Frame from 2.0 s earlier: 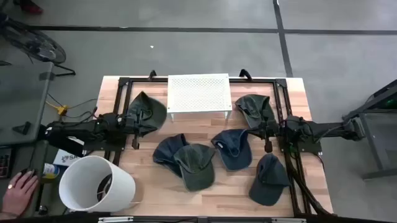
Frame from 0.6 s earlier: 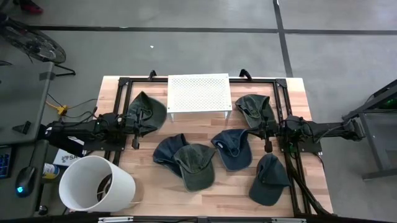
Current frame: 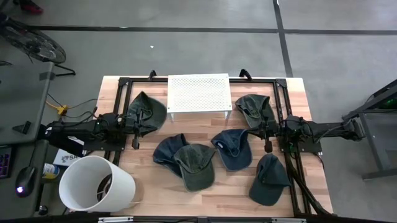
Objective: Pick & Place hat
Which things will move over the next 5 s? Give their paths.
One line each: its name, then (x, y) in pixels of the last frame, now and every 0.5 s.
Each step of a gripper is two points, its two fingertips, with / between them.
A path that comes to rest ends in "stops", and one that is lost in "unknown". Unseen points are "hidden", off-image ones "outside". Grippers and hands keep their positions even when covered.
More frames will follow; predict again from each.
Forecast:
robot's right gripper: (246, 132)/(246, 131) (246, 132)/(246, 131) (246, 132)/(246, 132) (246, 129)/(246, 129) (258, 119)/(258, 118) (255, 125)/(255, 125) (248, 123)/(254, 120) (246, 124)/(252, 120) (247, 125)/(251, 123) (251, 124)/(252, 124) (250, 124)/(253, 122)

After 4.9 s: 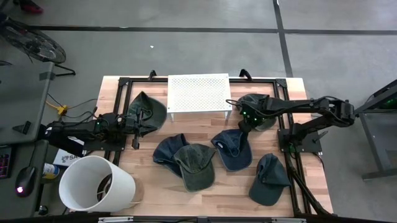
dark green baseball cap: (257, 111) (257, 111) (257, 111) (253, 102) (242, 84) (230, 81) (217, 82) (214, 82) (213, 84) (214, 88) (216, 89)
robot's right gripper: (251, 124)/(252, 123) (250, 125)/(255, 121) (252, 123)/(253, 123) (256, 116)/(257, 116) (255, 98)/(255, 98) (237, 100)/(237, 100) (231, 95)/(231, 95) (227, 94)/(227, 94) (227, 97)/(227, 97) (228, 102)/(228, 102) (228, 102)/(228, 102)

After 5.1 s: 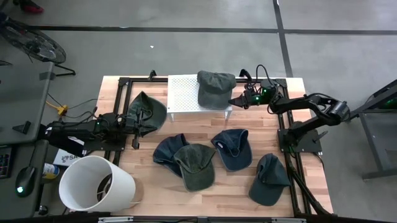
robot's right gripper: (228, 101)/(228, 102) (228, 100)/(228, 101) (230, 100)/(230, 101) (231, 99)/(231, 100) (231, 101)/(231, 102) (233, 99)/(233, 100) (233, 96)/(234, 97) (233, 96)/(233, 97) (230, 98)/(230, 98) (230, 104)/(230, 104) (227, 101)/(227, 101)

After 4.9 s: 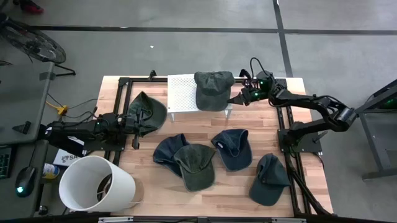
robot's right gripper: (227, 102)/(227, 102) (227, 99)/(228, 99) (227, 99)/(229, 99) (227, 103)/(229, 104) (227, 104)/(229, 102) (223, 112)/(225, 104) (213, 111)/(214, 103) (213, 108)/(216, 100) (215, 106)/(216, 102) (217, 104)/(217, 104) (216, 105)/(216, 105)

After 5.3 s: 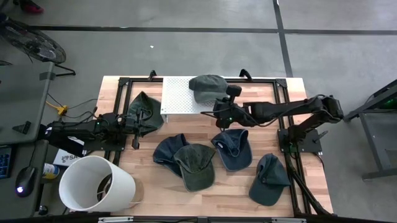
robot's right gripper: (217, 99)/(217, 99) (212, 100)/(212, 100) (209, 104)/(210, 104) (213, 106)/(213, 105) (211, 112)/(212, 107) (212, 114)/(214, 106) (231, 120)/(235, 113) (244, 137)/(250, 132) (247, 148)/(253, 144) (247, 152)/(252, 148) (248, 152)/(252, 148)

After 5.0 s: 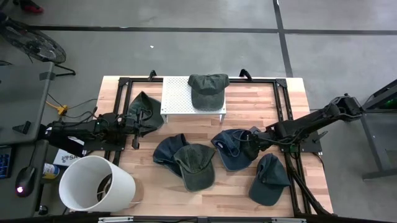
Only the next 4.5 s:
navy blue baseball cap: (233, 149) (233, 151) (239, 149) (246, 126) (232, 114) (219, 104) (211, 106) (214, 118) (218, 124) (217, 126)
robot's left gripper: (157, 129)/(157, 130) (157, 130)/(157, 130) (157, 130)/(157, 130) (158, 127)/(158, 127) (157, 130)/(157, 130) (155, 120)/(155, 121) (161, 113)/(159, 118) (186, 117)/(184, 124) (196, 114)/(192, 123) (197, 110)/(195, 122)
robot's right gripper: (248, 152)/(252, 148) (249, 151)/(250, 150) (257, 147)/(257, 146) (267, 125)/(267, 125) (254, 109)/(254, 109) (239, 108)/(239, 108) (227, 113)/(227, 113) (231, 123)/(231, 123) stops

